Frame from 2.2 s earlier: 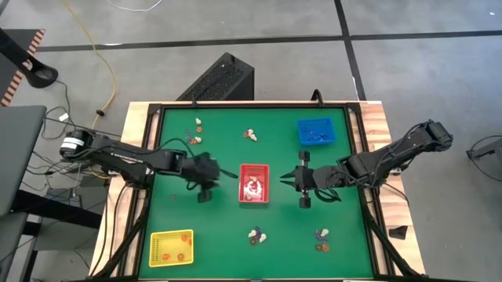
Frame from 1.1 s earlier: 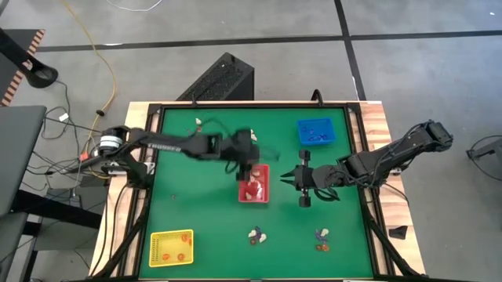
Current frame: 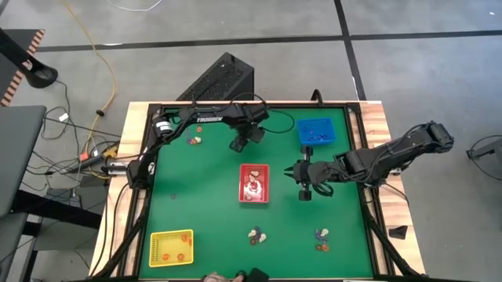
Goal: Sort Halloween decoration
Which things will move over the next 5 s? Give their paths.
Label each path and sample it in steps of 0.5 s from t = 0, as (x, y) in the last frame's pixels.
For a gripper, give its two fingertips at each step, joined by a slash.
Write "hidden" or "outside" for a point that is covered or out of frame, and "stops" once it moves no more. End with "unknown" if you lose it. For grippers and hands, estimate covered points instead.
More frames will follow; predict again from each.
white ghost decoration: hidden hidden hidden hidden (251, 143) (252, 151) hidden (251, 179) stops
robot's left gripper: (250, 135)/(247, 141) (249, 135)/(245, 142) (249, 136)/(246, 143) (249, 137)/(247, 144) (248, 140)/(248, 141) (252, 166)/(250, 167) (261, 180)/(259, 184) (238, 166)/(236, 174) (188, 163)/(190, 171) (183, 132)/(189, 136) (186, 126)/(191, 130)
robot's right gripper: (285, 174)/(285, 171) (285, 174)/(285, 170) (284, 170)/(285, 167) (284, 170)/(285, 167) (284, 170)/(285, 167) (284, 170)/(285, 167) (284, 170)/(284, 167) (283, 170)/(284, 166) (277, 170)/(278, 166) stops

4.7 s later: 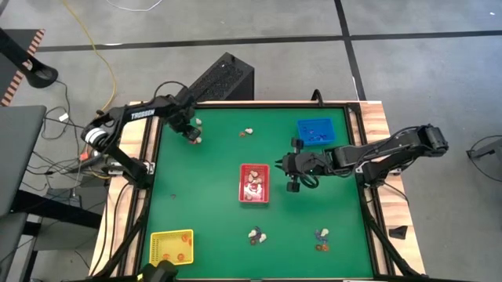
purple bat decoration: hidden (188, 134) (188, 134) (188, 135) (188, 136) hidden hidden hidden (304, 131) stops
robot's left gripper: (185, 132)/(190, 135) (186, 127)/(191, 131) (186, 129)/(190, 132) (188, 130)/(190, 131) (191, 128)/(191, 128) (235, 129)/(235, 129) (294, 133)/(294, 133) (307, 123)/(307, 124) (293, 112)/(294, 118) (252, 127)/(253, 133) (256, 201)/(253, 208)
robot's right gripper: (276, 166)/(276, 162) (276, 166)/(277, 163) (276, 166)/(277, 163) (276, 166)/(277, 163) (276, 166)/(277, 163) (278, 164)/(278, 160) (284, 154)/(285, 150) (311, 138)/(314, 135) (312, 138)/(314, 135) (307, 143)/(309, 140) (301, 157)/(303, 154)

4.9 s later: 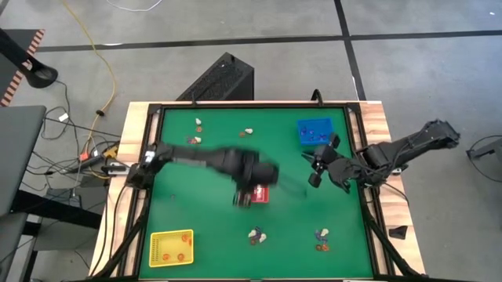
white ghost decoration: (252, 233) hidden hidden hidden (217, 273) stops
robot's left gripper: (252, 180)/(250, 188) (267, 226)/(264, 232) (260, 224)/(257, 231) (261, 224)/(259, 231) (260, 226)/(258, 232) (260, 225)/(258, 232) (261, 225)/(258, 231) (260, 223)/(257, 229) (261, 224)/(258, 231) stops
robot's right gripper: (301, 155)/(303, 152) (301, 166)/(303, 163) (301, 166)/(302, 163) (301, 162)/(302, 159) stops

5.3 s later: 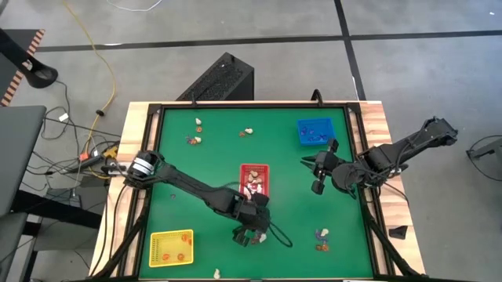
robot's left gripper: (262, 223)/(262, 223) (299, 158)/(299, 158) (312, 124)/(312, 124) (308, 122)/(310, 126) (254, 115)/(256, 120) (234, 184)/(234, 188) (221, 257)/(218, 261) (230, 269)/(223, 277) (224, 264)/(213, 272) (223, 270)/(211, 276) (225, 272)/(213, 277)
robot's right gripper: (301, 162)/(302, 159) (306, 165)/(307, 162) (310, 164)/(311, 160) (309, 165)/(310, 161) (307, 176)/(308, 173) (302, 187)/(302, 183) (299, 178)/(299, 174) (295, 168)/(296, 164) (294, 169)/(295, 165) stops

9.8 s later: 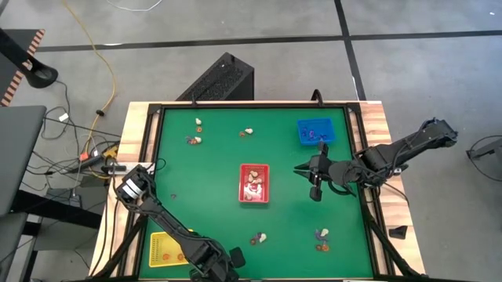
robot's left gripper: (226, 273)/(221, 276) (227, 273)/(221, 276) (227, 274)/(221, 277) (226, 274)/(221, 277) (226, 274)/(221, 277) (227, 272)/(223, 275) (239, 260)/(235, 263) (262, 189)/(259, 194) (262, 195)/(258, 203) (253, 234)/(247, 242) (267, 235)/(262, 242)

